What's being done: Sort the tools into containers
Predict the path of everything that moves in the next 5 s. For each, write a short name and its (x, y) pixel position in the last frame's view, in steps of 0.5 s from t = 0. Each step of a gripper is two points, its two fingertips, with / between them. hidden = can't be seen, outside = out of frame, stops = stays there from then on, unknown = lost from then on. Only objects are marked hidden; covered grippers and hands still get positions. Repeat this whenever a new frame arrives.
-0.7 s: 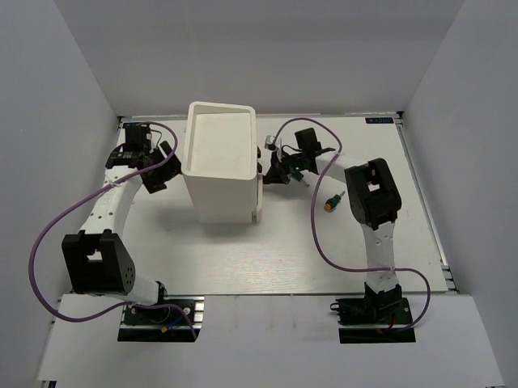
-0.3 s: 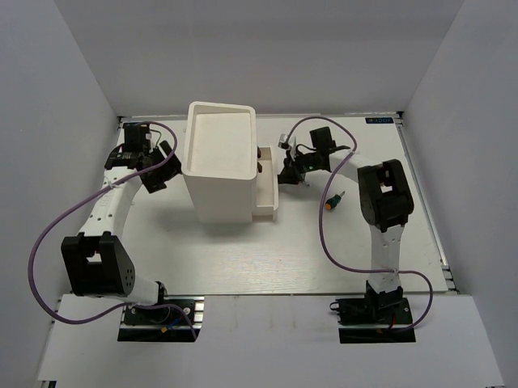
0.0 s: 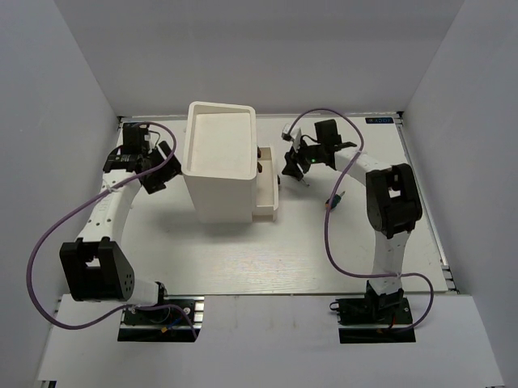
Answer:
stubby green screwdriver: (299, 177) (302, 178) (304, 178) (303, 165) (285, 168) (272, 178) (266, 186) hidden hidden hidden hidden
green screwdriver with orange cap: (333, 201) (333, 201) (333, 201) (333, 201) (333, 201) (333, 201) (333, 201) (333, 201) (333, 201) (326, 188) (299, 165)
robot's left gripper: (166, 185)/(184, 173) (166, 188)/(184, 175) (166, 188)/(184, 176) (166, 188)/(184, 176) (165, 185)/(183, 173) (165, 184)/(183, 172) (165, 184)/(183, 172) (158, 184)/(169, 177) (157, 199)/(176, 187) stops
robot's right gripper: (283, 173)/(287, 163) (290, 173)/(296, 164) (293, 180)/(299, 171) (294, 170)/(299, 166) (271, 159)/(276, 160) (264, 170)/(270, 170) (262, 174)/(271, 174) (325, 184)/(329, 175) (337, 205)/(329, 184) (328, 213)/(325, 206) (284, 162)/(286, 156)

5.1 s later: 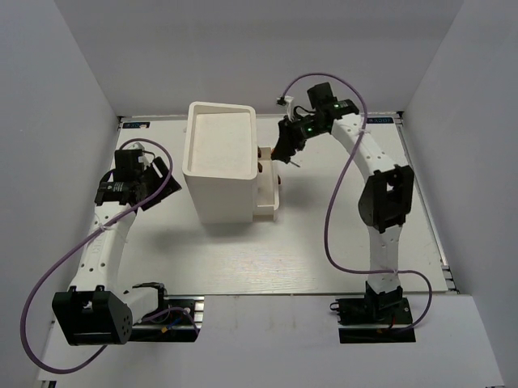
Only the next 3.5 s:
white drawer with dark knob: (253, 183) (253, 183) (253, 183) (256, 183) (256, 183) hidden hidden (238, 183)
green screwdriver with orange cap: (287, 159) (280, 188) (274, 186) (268, 198) (260, 199) hidden hidden hidden
robot's left gripper: (160, 199)/(179, 187) (160, 198)/(179, 187) (161, 198)/(179, 187) (161, 198)/(180, 186) (171, 190)/(179, 185) (184, 185)/(196, 178) (168, 187)/(187, 175) (130, 155)/(158, 146)
robot's right gripper: (272, 159)/(276, 155) (267, 185)/(273, 186) (261, 181)/(268, 182) (264, 172)/(270, 172) (293, 168)/(293, 168) (264, 180)/(264, 180) (265, 183)/(274, 179) (300, 174)/(321, 167)

